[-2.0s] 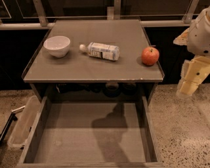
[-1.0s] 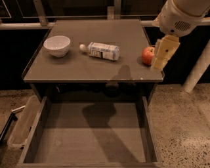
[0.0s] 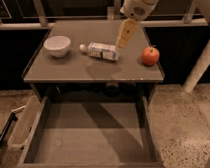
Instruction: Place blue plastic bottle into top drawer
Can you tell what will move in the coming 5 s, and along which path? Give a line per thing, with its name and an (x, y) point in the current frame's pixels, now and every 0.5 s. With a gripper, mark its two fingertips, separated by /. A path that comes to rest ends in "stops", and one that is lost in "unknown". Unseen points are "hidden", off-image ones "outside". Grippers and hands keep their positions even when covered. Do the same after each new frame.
robot gripper: (118, 51)/(120, 11) (118, 50)/(121, 10) (114, 55)/(117, 18) (109, 61)/(112, 27) (107, 62)/(110, 30) (104, 62)/(108, 33) (106, 65)/(109, 37) (106, 67)/(110, 40) (106, 66)/(110, 43) (106, 62)/(109, 48) (107, 61)/(109, 49)

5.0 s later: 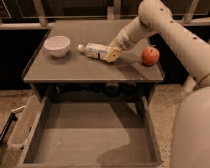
plastic bottle with blue label: (98, 52) (100, 51) (103, 53) (111, 54) (120, 57) (127, 67) (131, 79) (128, 96) (122, 113) (118, 115) (114, 118)
robot gripper: (107, 61)/(109, 49) (108, 61)/(110, 49) (112, 63)/(114, 50) (120, 67)/(123, 51) (128, 71)/(132, 54) (136, 82)/(140, 62) (141, 95)/(144, 73) (138, 113)/(140, 91) (133, 128)/(135, 107) (128, 131)/(130, 110) (124, 133)/(126, 114)

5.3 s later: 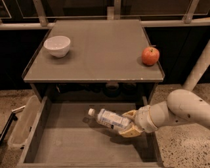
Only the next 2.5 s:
plastic bottle with blue label: (111, 120) (110, 120) (110, 121) (109, 122) (109, 124) (108, 125)
robot gripper: (120, 134)/(123, 116) (118, 134)/(122, 116) (117, 135)/(121, 117) (116, 136)/(120, 118) (115, 138)/(119, 119) (115, 139)/(119, 120)

